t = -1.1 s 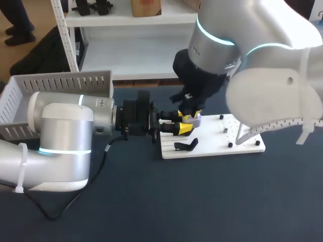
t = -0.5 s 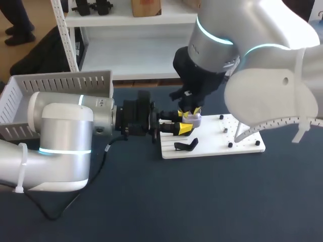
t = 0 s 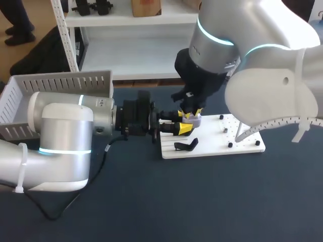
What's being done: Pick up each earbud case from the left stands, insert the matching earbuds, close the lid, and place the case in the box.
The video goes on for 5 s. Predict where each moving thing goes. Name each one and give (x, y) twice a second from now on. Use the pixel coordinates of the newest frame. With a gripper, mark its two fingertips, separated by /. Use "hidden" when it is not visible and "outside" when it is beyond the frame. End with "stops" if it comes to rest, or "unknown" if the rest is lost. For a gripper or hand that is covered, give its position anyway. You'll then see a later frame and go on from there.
lavender earbud case: (192, 119) (192, 119) (192, 119) (192, 118) (192, 118) (192, 119) (192, 119) (192, 120) (181, 113) (145, 96) (92, 82)
robot's left gripper: (190, 120)/(191, 125) (190, 119)/(191, 125) (190, 120)/(191, 125) (190, 119)/(191, 125) (190, 119)/(191, 125) (190, 119)/(191, 125) (190, 120)/(191, 125) (190, 120)/(191, 125) (185, 111)/(186, 117) (144, 92)/(146, 98) (89, 83)/(90, 88)
robot's right gripper: (188, 115)/(193, 113) (189, 117)/(194, 115) (186, 117)/(195, 113) (183, 107)/(194, 103) (191, 99)/(202, 97) (194, 105)/(204, 102) (193, 111)/(204, 109) (213, 105)/(225, 105) (230, 113)/(242, 114) (223, 116)/(252, 120) (222, 115)/(253, 120)

